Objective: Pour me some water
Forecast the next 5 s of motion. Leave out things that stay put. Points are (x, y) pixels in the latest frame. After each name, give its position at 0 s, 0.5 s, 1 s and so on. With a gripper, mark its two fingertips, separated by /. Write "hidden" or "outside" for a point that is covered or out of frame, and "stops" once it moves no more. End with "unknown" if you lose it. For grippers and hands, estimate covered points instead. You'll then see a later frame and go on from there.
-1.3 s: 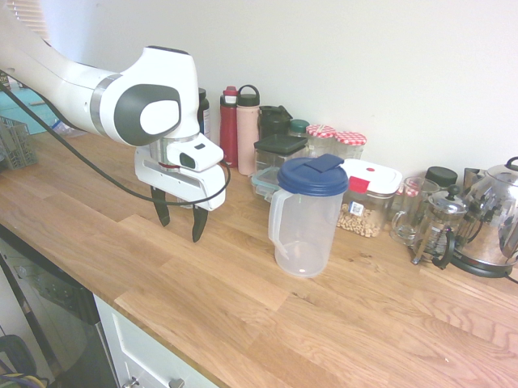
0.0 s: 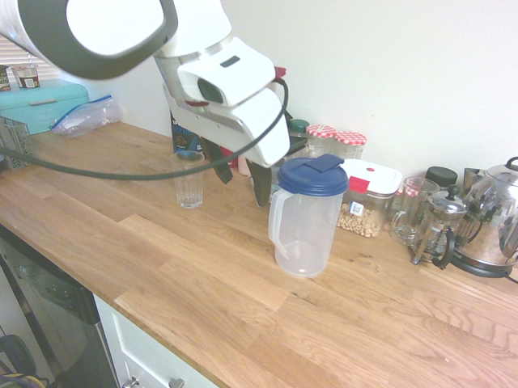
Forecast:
clear plastic pitcher with blue lid: (308, 215) (308, 215) (307, 216) (305, 215) (300, 212) (261, 160) (202, 139) (169, 149) (191, 158) (202, 166) (210, 171)
gripper: (265, 199)/(231, 179) (289, 226)/(255, 207) (299, 215)/(270, 201) (288, 209)/(273, 202) (281, 209)/(277, 207) (251, 156)/(247, 155) (199, 117)/(195, 117) (171, 121)/(167, 122) (198, 121)/(195, 123) (208, 129)/(205, 130) (211, 133)/(208, 134)

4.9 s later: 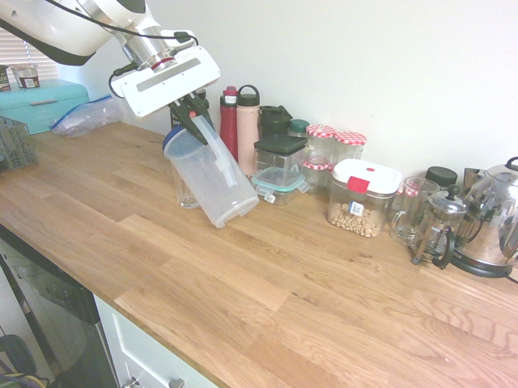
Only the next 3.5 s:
clear plastic pitcher with blue lid: (209, 172) (210, 167) (210, 161) (222, 153) (243, 143) (271, 152) (303, 180) (299, 198)
gripper: (211, 134)/(208, 136) (211, 127)/(209, 129) (209, 126)/(206, 127) (214, 80)/(210, 81) (244, 89)/(240, 91) (268, 146)/(264, 146) (288, 173)/(285, 172) (279, 196)/(276, 195)

